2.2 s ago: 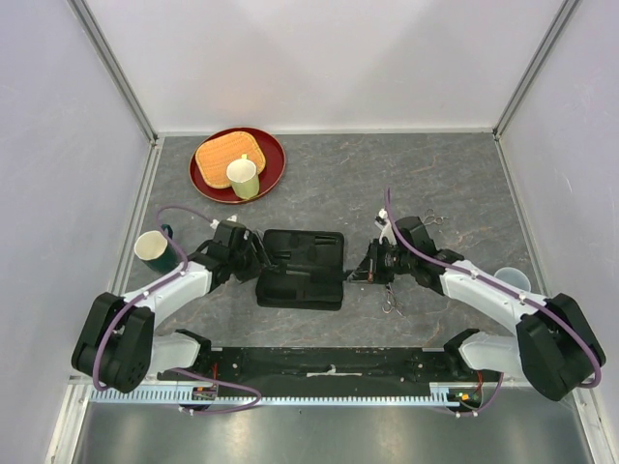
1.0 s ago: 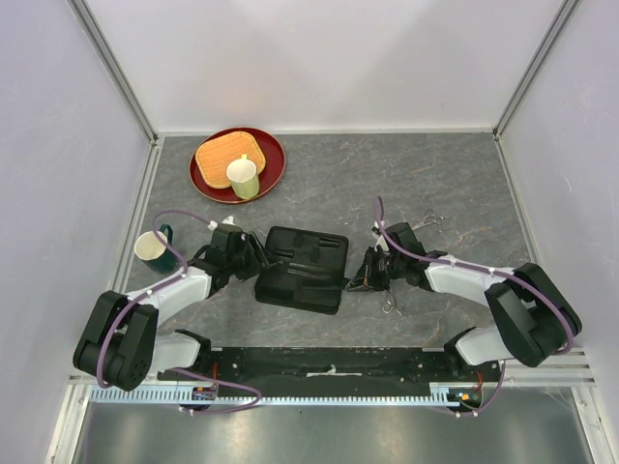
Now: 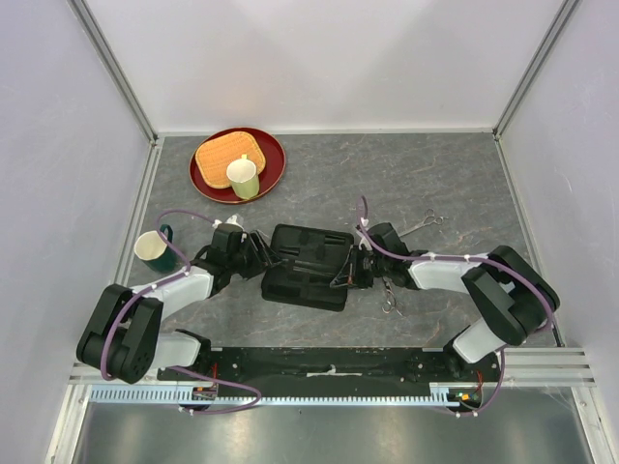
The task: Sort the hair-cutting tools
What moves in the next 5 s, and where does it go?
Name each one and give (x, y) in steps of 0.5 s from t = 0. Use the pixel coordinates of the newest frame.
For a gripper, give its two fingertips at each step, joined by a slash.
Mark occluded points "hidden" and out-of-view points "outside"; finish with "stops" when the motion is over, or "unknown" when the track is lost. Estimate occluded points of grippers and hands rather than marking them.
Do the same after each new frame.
silver scissors: (389, 293) (389, 293) (389, 293) (389, 293) (389, 293) (389, 293) (389, 293) (388, 292) (383, 275) (356, 231) (338, 221)
robot's left gripper: (268, 268)/(281, 260) (268, 267)/(281, 259) (267, 267)/(281, 259) (267, 269)/(280, 260) (261, 270)/(277, 261) (250, 247)/(274, 235) (255, 250)/(279, 239) (257, 252)/(281, 241) (264, 248)/(286, 239) (303, 243)/(317, 244) (320, 243)/(331, 250)
robot's right gripper: (333, 286)/(333, 286) (322, 286)/(322, 286) (316, 284)/(322, 286) (320, 283)/(338, 288) (349, 275)/(370, 277) (382, 278)/(401, 276) (393, 291)/(401, 290) (392, 296)/(396, 295) (390, 281)/(390, 281) (355, 237)/(355, 237) (334, 227)/(334, 227)

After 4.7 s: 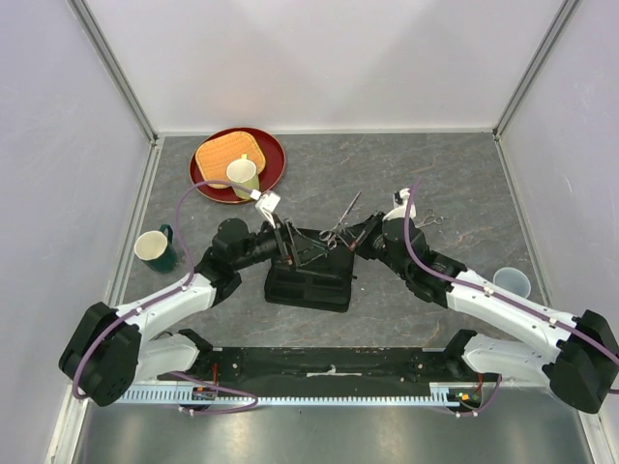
silver scissors: (339, 222) (336, 220) (333, 218) (325, 211) (321, 213) (317, 215) (324, 216) (323, 214) (313, 202) (278, 218) (276, 225)
robot's left gripper: (316, 242)/(328, 247) (322, 240)/(329, 244) (328, 241)/(328, 241) (321, 234)/(321, 234) (316, 237)/(316, 237) (311, 237)/(314, 238) (307, 230)/(318, 238) (312, 225)/(318, 229) (306, 216)/(306, 216) (269, 227)/(269, 227) (268, 235)/(268, 235)
robot's right gripper: (338, 231)/(338, 231) (330, 229)/(330, 229) (329, 229)/(329, 229) (326, 223)/(348, 234) (318, 197)/(339, 208) (324, 198)/(324, 198) (333, 200)/(333, 200) (331, 199)/(331, 199) (331, 199)/(346, 220) (345, 234)/(364, 240) (352, 265)/(360, 266)

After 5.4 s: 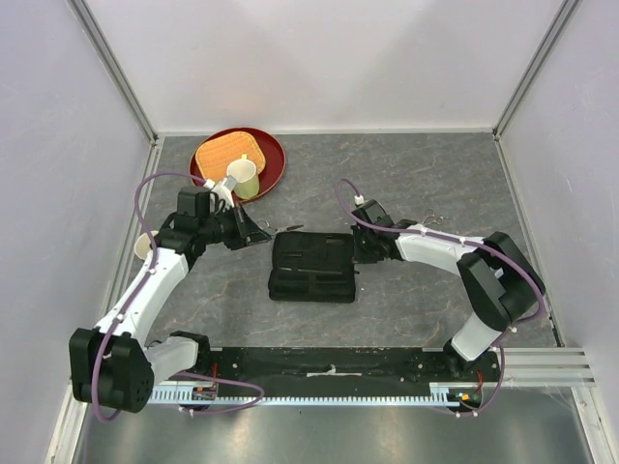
silver scissors: (277, 229) (277, 242) (277, 241) (277, 249) (280, 245) (282, 247) (282, 247) (282, 247) (283, 246) stops
robot's left gripper: (269, 237)/(269, 237) (270, 249)/(270, 249) (270, 246)/(270, 246) (271, 255)/(271, 255) (276, 254)/(276, 254) (281, 259)/(281, 259) (282, 260)/(282, 260) (279, 261)/(279, 261) (283, 259)/(283, 259) stops
robot's right gripper: (355, 260)/(355, 260) (347, 241)/(363, 240) (341, 237)/(349, 237) (341, 237)/(349, 237) (341, 237)/(349, 238) (339, 238)/(348, 238) (339, 238)/(348, 238) (339, 235)/(348, 235) (335, 232)/(344, 230) (340, 230)/(355, 229) (351, 236)/(355, 236)

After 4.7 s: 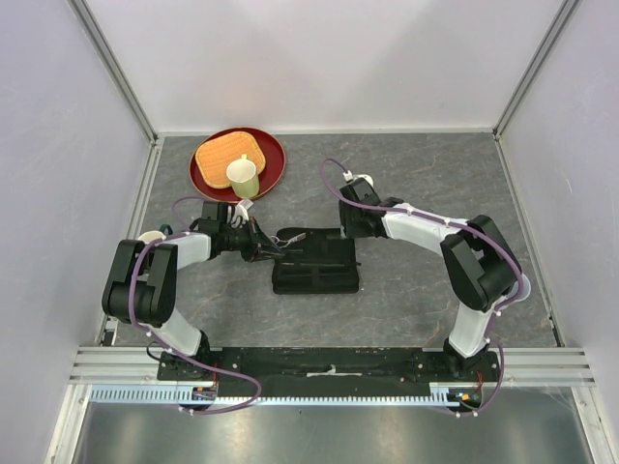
robot's left gripper: (283, 254)/(283, 254) (278, 264)/(283, 259) (266, 265)/(283, 252) (266, 263)/(269, 261) (270, 258)/(272, 257) (268, 249)/(270, 248) (261, 239)/(264, 237) (258, 234)/(266, 230) (256, 246)/(263, 242) (263, 240)/(263, 240) (263, 236)/(263, 236)
robot's right gripper: (346, 233)/(361, 232) (353, 235)/(353, 235) (353, 235)/(353, 235) (353, 235)/(353, 235) (353, 235)/(353, 235) (353, 235)/(353, 235) (353, 234)/(353, 234) (344, 224)/(344, 224) stops

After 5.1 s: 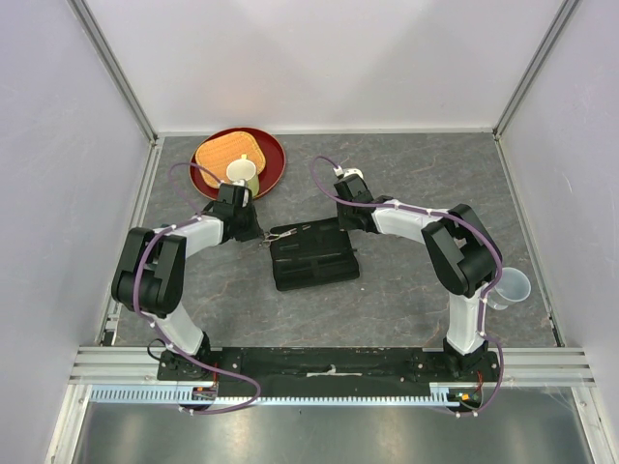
black zip tool case: (313, 254) (313, 254) (314, 254) (316, 254) (322, 258) (330, 261) (330, 261) (331, 264) (332, 269) stops
silver scissors: (283, 235) (286, 231) (292, 231) (298, 232) (302, 238) (306, 244) (306, 244) (308, 245) (312, 248) stops
robot's left gripper: (262, 234)/(262, 234) (267, 227)/(267, 227) (274, 225)/(274, 225) (287, 225)/(287, 225) (288, 232)/(288, 232) (283, 242)/(294, 240) (275, 256)/(286, 254) (280, 254)/(285, 252) (284, 247)/(288, 245) (286, 244)/(291, 242) (288, 242)/(292, 240)
robot's right gripper: (344, 224)/(344, 224) (344, 224)/(344, 224) (344, 224)/(344, 224) (344, 223)/(344, 223) (344, 222)/(344, 222) (340, 220)/(345, 220) (308, 237)/(308, 237) (300, 252)/(300, 252) (303, 254)/(303, 254) (304, 257)/(304, 257) (305, 236)/(305, 236)

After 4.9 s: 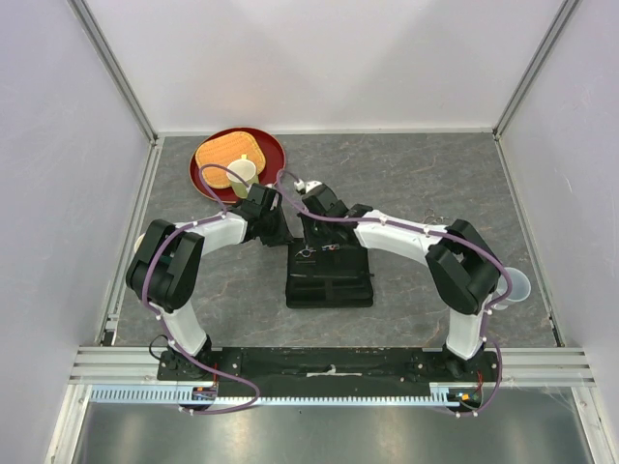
black zip tool case: (330, 273) (330, 273) (327, 274) (319, 280) (307, 289) stops
silver scissors: (316, 249) (317, 248) (317, 249) (315, 255) (310, 262) stops
robot's left gripper: (288, 242)/(292, 240) (289, 241)/(293, 239) (290, 241)/(293, 239) (292, 239)/(295, 237) (296, 235)/(300, 233) (286, 247)/(291, 245) (289, 246)/(293, 244) (294, 251)/(294, 251) (300, 246)/(300, 246) (300, 245)/(300, 245) (292, 247)/(296, 246)
robot's right gripper: (307, 242)/(307, 242) (309, 241)/(309, 241) (308, 243)/(308, 243) (309, 246)/(309, 246) (306, 251)/(306, 251) (304, 254)/(304, 254) (304, 254)/(304, 254) (304, 254)/(304, 254) (305, 255)/(305, 255) (307, 255)/(307, 255) (320, 239)/(335, 234)

